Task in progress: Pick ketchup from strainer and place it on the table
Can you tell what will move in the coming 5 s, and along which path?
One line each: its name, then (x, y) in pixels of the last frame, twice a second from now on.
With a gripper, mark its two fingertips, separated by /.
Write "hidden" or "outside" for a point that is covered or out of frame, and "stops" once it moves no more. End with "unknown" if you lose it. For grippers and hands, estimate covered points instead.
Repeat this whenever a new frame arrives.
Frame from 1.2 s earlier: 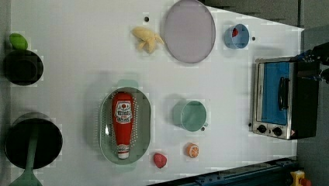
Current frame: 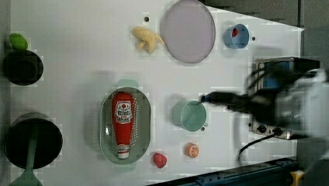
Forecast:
red ketchup bottle: (123, 122) (123, 122) (123, 122) (123, 122) (123, 123) (127, 123) (142, 126) (177, 109) (224, 84) (241, 81) (228, 91)
black robot gripper: (201, 99)/(206, 99) (138, 129)/(146, 132) (122, 123)/(135, 124) (114, 115)/(131, 115) (112, 113)/(131, 114) (116, 112)/(135, 114) (129, 111)/(150, 115) (162, 95)/(185, 99) (212, 72)/(232, 77) (232, 69)/(250, 75) (220, 79)/(236, 87)

